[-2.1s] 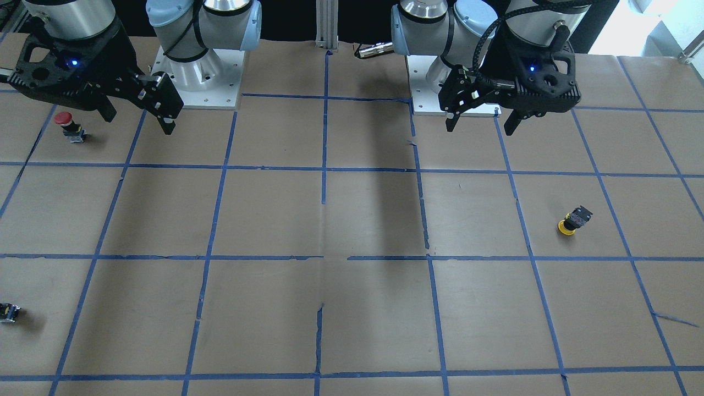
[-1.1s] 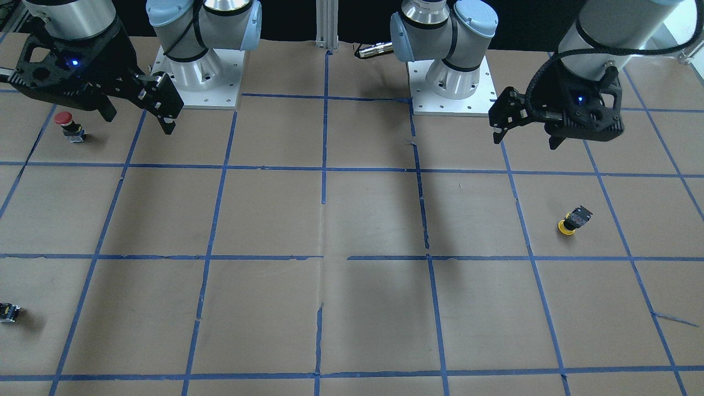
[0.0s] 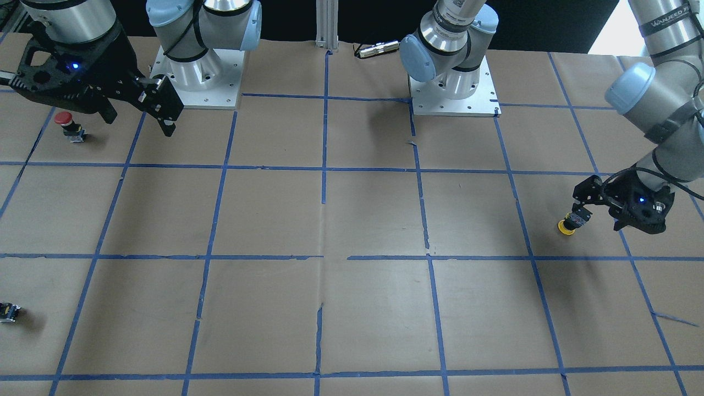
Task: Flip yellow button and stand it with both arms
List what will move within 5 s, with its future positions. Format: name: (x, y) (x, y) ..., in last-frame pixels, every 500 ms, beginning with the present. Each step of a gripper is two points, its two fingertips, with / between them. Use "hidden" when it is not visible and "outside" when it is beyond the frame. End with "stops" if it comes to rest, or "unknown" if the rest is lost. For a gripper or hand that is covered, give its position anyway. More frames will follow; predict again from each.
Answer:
yellow push button: (574, 221) (574, 221) (575, 221) (576, 222) (571, 219) (562, 215) (486, 180) (414, 137) (353, 100) (344, 95) (335, 89)
robot's left gripper: (612, 224)/(573, 207) (603, 227)/(568, 208) (596, 226)/(563, 208) (589, 225)/(567, 213) (592, 220)/(577, 212) (571, 214)/(556, 205) (491, 178)/(479, 165) (407, 133)/(402, 114) (351, 103)/(349, 80) (338, 95)/(337, 71) (337, 96)/(336, 72)
robot's right gripper: (169, 133)/(115, 121) (165, 133)/(112, 120) (165, 132)/(112, 119) (161, 127)/(107, 114) (161, 114)/(106, 101) (159, 108)/(105, 95) (194, 114)/(156, 99) (237, 99)/(215, 91) (259, 81)/(246, 71) (280, 69)/(270, 61) (292, 82)/(285, 71)

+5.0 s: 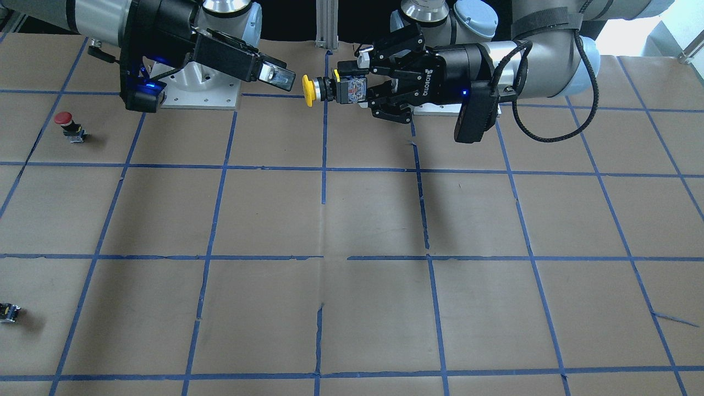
yellow push button: (334, 89) (335, 88) (335, 87) (336, 86) (336, 85) (336, 84) (314, 98) (262, 132) (210, 166) (157, 171) (110, 174)
robot's left gripper: (337, 96)/(336, 72) (338, 96)/(337, 71) (338, 94)/(337, 69) (338, 92)/(337, 67) (338, 91)/(337, 66) (337, 91)/(336, 66) (345, 99)/(345, 47) (355, 109)/(344, 67) (396, 141)/(369, 113) (480, 156)/(438, 144) (538, 150)/(485, 145)
robot's right gripper: (294, 83)/(286, 72) (314, 101)/(304, 86) (316, 105)/(308, 90) (319, 100)/(312, 87) (321, 97)/(315, 86) (322, 96)/(318, 87) (313, 104)/(309, 96) (237, 157)/(236, 147) (197, 178)/(190, 167) (152, 186)/(141, 173) (96, 184)/(86, 168)

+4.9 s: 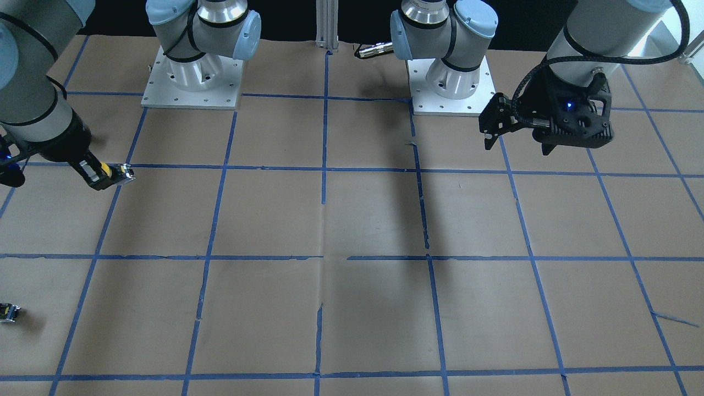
yellow push button: (116, 172) (90, 181) (65, 190) (40, 198) (39, 208) (42, 210) (45, 209) stops
robot's left gripper: (537, 151)/(485, 146) (510, 148)/(456, 142) stops
robot's right gripper: (109, 185)/(97, 169) (55, 182)/(48, 165) (37, 196)/(33, 179) (25, 203)/(24, 186) (23, 215)/(23, 199) (26, 214)/(27, 199) (31, 213)/(32, 197) (34, 213)/(34, 192) (35, 211)/(33, 175) (23, 193)/(18, 155) (36, 186)/(16, 149)

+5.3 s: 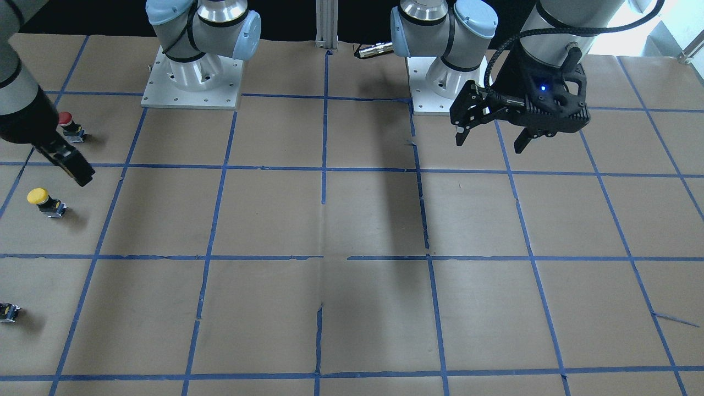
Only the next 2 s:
robot's right gripper: (86, 180)/(49, 150) (176, 131)/(128, 114) (188, 114)/(137, 105) (189, 126)/(138, 118) (189, 126)/(139, 117)

